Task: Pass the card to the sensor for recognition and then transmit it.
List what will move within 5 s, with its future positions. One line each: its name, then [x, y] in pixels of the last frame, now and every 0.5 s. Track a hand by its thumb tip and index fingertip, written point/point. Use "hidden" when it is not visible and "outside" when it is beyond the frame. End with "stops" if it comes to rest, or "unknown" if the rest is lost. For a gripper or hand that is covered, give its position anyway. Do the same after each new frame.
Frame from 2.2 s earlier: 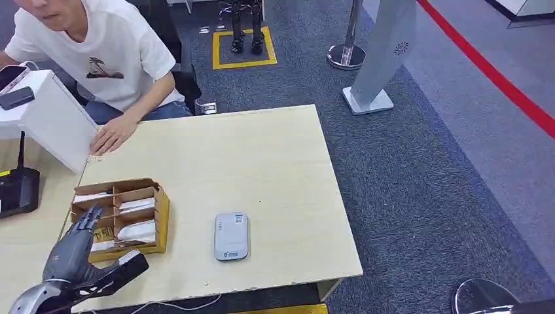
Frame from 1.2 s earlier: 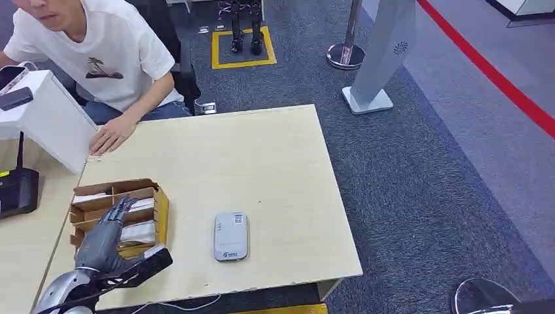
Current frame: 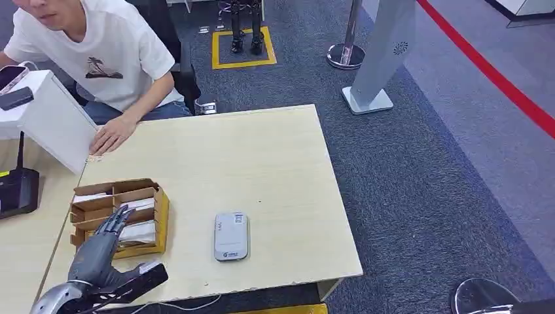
left robot hand: [115, 236]/[135, 208] [108, 243]/[127, 217] [88, 242]/[105, 216] [84, 242]/[100, 215] [86, 238]/[102, 211] [88, 225]/[104, 199] [90, 222]/[105, 196] [92, 223]/[105, 197] [97, 222]/[112, 196] [100, 221]/[116, 196] [104, 227]/[121, 202]

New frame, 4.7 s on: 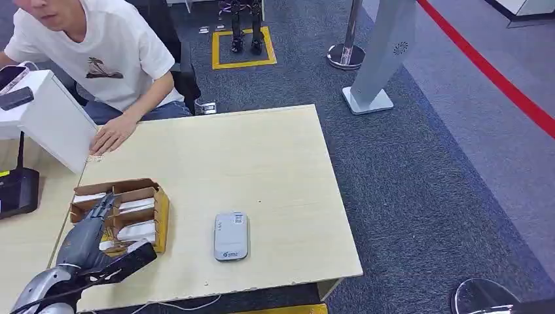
left robot hand: [101, 221]/[116, 196] [106, 232]/[124, 206] [102, 236]/[120, 211] [98, 240]/[116, 216] [94, 244]/[113, 220] [109, 245]/[112, 241] [108, 245]/[112, 242] [110, 250]/[111, 238] [108, 252]/[109, 230] [98, 245]/[105, 221] [88, 238]/[101, 213]

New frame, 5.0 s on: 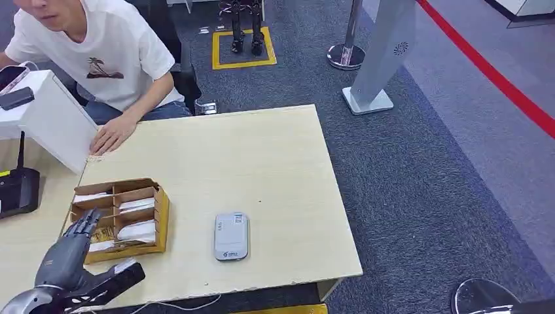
gold card: [128, 243] [128, 243] [128, 243] [128, 243] [128, 243] [128, 243] [129, 242] [129, 241] [126, 236] [121, 227] [67, 206]
left robot hand: [88, 238]/[101, 213] [83, 226]/[99, 201] [91, 222]/[109, 197] [103, 221]/[122, 195] [112, 220]/[132, 195] [110, 225]/[131, 201] [113, 231]/[129, 213] [120, 238]/[127, 227] [120, 235]/[121, 228] [114, 227]/[114, 220] outside
person's hand: [94, 136]/[90, 150] [94, 136]/[90, 150] [94, 136]/[90, 150] [94, 136]/[90, 150] [94, 136]/[90, 150] [94, 136]/[90, 150] [94, 136]/[90, 150] [94, 136]/[90, 150] [93, 136]/[90, 150] [93, 136]/[88, 150] [51, 151]/[52, 167]

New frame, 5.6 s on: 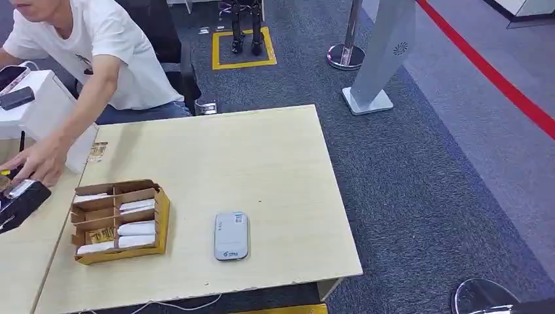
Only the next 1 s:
gold card: [3, 181] [52, 158] [88, 145]
left robot hand: outside [48, 161]/[46, 154] [58, 154]/[63, 135]
person's hand: [1, 168]/[8, 186] [61, 153]/[64, 160] [96, 139]/[100, 147]

